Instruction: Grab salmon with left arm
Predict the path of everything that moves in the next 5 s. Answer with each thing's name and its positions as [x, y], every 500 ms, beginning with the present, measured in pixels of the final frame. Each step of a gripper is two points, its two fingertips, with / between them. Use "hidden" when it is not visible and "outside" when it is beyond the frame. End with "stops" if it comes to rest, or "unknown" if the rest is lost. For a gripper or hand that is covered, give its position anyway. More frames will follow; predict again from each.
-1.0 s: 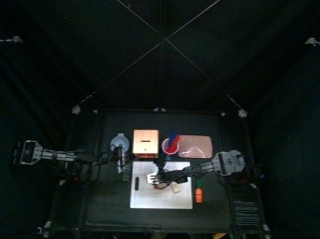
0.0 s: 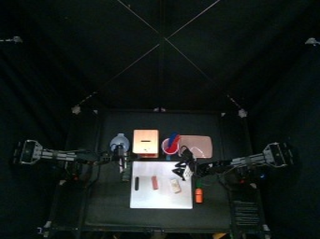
robot's left gripper: [140, 158]/[140, 158] [140, 158]/[140, 158] [139, 157]/[139, 157] [139, 154]/[139, 156] [143, 150]/[146, 158] [138, 157]/[143, 160] [137, 165]/[142, 165] [144, 169]/[150, 170] [155, 175]/[159, 181] [140, 162]/[147, 168] [146, 172]/[154, 176]
robot's right gripper: [172, 171]/[176, 165] [179, 168]/[180, 159] [179, 167]/[181, 158] [180, 167]/[181, 158] [180, 166]/[182, 157] [181, 167]/[183, 158] [183, 168]/[185, 159] [183, 173]/[185, 165] [184, 177]/[185, 169] [184, 181]/[186, 173] [184, 184]/[187, 176]

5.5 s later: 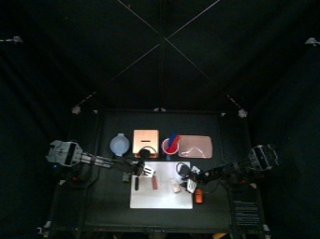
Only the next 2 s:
robot's left gripper: [146, 171]/[154, 175] [145, 172]/[153, 175] [146, 176]/[155, 179] [149, 180]/[158, 182] [151, 181]/[161, 182]

